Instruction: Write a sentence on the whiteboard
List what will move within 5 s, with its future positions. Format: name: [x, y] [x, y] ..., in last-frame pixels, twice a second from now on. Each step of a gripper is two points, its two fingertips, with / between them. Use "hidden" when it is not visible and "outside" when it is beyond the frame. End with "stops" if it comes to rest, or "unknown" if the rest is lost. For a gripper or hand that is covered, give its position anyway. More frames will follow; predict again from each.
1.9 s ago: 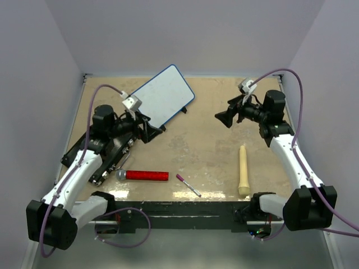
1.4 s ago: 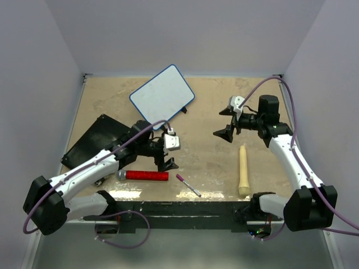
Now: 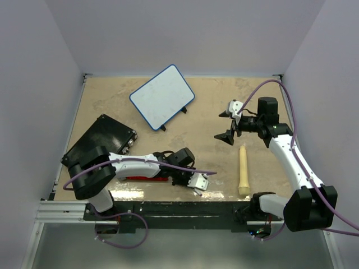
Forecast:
white marker pen: [191, 186] hidden hidden hidden hidden hidden hidden [194, 150] [195, 151] [194, 150] [192, 149]
robot's left gripper: [189, 181]/[188, 185] [190, 175]/[190, 175] [189, 157]/[189, 158] [189, 152]/[189, 153] [190, 149]/[190, 149] [190, 146]/[190, 147] [177, 133]/[182, 153] [180, 147]/[182, 162] [186, 154]/[185, 164] [186, 155]/[186, 156] [185, 151]/[185, 152]
robot's right gripper: [215, 136]/[219, 116] [215, 137]/[219, 117] [205, 149]/[204, 132] [197, 156]/[196, 141] [194, 155]/[194, 144] [193, 149]/[193, 148] [194, 149]/[194, 148] [195, 153]/[195, 152] [195, 153]/[195, 152] [196, 154]/[195, 152] [195, 158]/[191, 148]

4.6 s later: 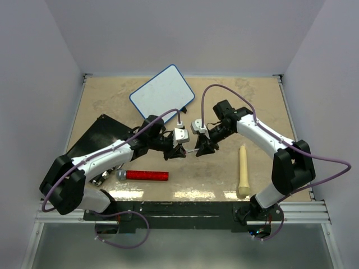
white marker pen: [194, 150] [191, 149] [189, 148] [189, 148] [189, 148] [188, 147] [188, 143] [191, 133] [193, 131] stops
magenta marker cap: [183, 152] [180, 150] hidden hidden hidden hidden [179, 145] [181, 141] [184, 140] stops
robot's left gripper: [186, 154]/[186, 156] [183, 151]/[184, 152] [181, 150]/[181, 152] [181, 151]/[181, 152] [180, 151]/[181, 152] [180, 150]/[180, 151] [181, 146]/[181, 148] [182, 143]/[183, 144] [187, 141]/[187, 142] stops
robot's right gripper: [196, 156]/[194, 151] [193, 156]/[190, 146] [189, 153]/[187, 145] [186, 155]/[186, 151] [187, 157]/[186, 150] [189, 155]/[187, 149] [192, 151]/[189, 142] [193, 142]/[190, 131] [189, 140]/[187, 131] [188, 137]/[187, 134] [188, 137]/[187, 135]

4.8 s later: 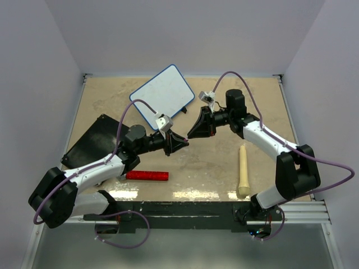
blue-framed whiteboard: [162, 97] [162, 97] [162, 97] [162, 97] [162, 97] [162, 97] [162, 97] [162, 97] [162, 97] [161, 93] [160, 85]
white marker pen: [196, 131] [196, 129] [205, 117] [211, 109] [212, 110] [212, 111] [212, 112] [211, 113] stops
magenta marker cap: [185, 140] [186, 138] [182, 147] hidden hidden [185, 149] stops
robot's left gripper: [188, 141]/[188, 143] [188, 143]/[188, 144] [181, 153]/[181, 154] [182, 150]/[183, 151] [170, 142]/[178, 145] [137, 113]/[153, 113] [126, 109]/[138, 107] [136, 106]/[144, 104] [143, 105]/[146, 104] [146, 102]/[146, 102] [141, 89]/[141, 89]
robot's right gripper: [188, 136]/[187, 135] [189, 137]/[189, 135] [207, 108]/[207, 107] [207, 108]/[208, 107] [208, 109]/[208, 108] [208, 111]/[208, 109] [207, 112]/[208, 110] [207, 112]/[207, 111] [207, 114]/[207, 112] stops

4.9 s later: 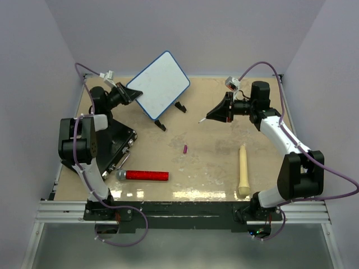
blue-framed whiteboard: [158, 85] [174, 83] [192, 116] [201, 134] [203, 138] [203, 139] [203, 139] [204, 140] [204, 140] stops
white marker pen: [211, 115] [214, 112] [223, 120] [226, 126] [225, 131] [221, 133] [219, 132] [219, 133] [218, 134] [216, 134] [210, 132]
robot's left gripper: [142, 92]/[142, 92] [154, 93]/[154, 93] [179, 129]/[179, 129] [183, 139]/[183, 139] [184, 140]/[184, 140] [184, 141]/[184, 141] [184, 141]/[184, 141] [185, 142]/[185, 142] stops
robot's right gripper: [207, 116]/[207, 114] [210, 113]/[210, 111] [220, 118]/[221, 115] [219, 128]/[220, 126] [218, 132]/[218, 129] [214, 135]/[214, 133] [212, 134]/[213, 132] [213, 135]/[213, 133] [212, 136]/[213, 134] [209, 137]/[209, 135] [202, 130]/[202, 128]

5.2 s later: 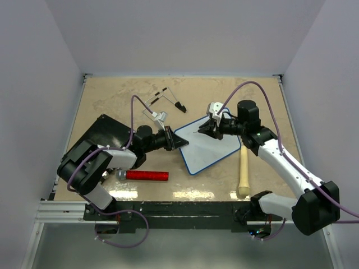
white marker pen: [207, 129] [205, 129] [205, 129] [203, 130] [201, 131] [202, 132] [204, 133] [204, 135] [204, 137] [203, 135] [208, 131]
robot's right gripper: [199, 129]/[199, 127] [197, 129]/[198, 127] [196, 128]/[197, 127] [194, 130]/[195, 128] [192, 131]/[193, 129] [193, 134]/[194, 132] [195, 133]/[195, 131] [197, 136]/[198, 134] [194, 138]/[195, 137] [200, 131]/[200, 130] [203, 130]/[204, 128]

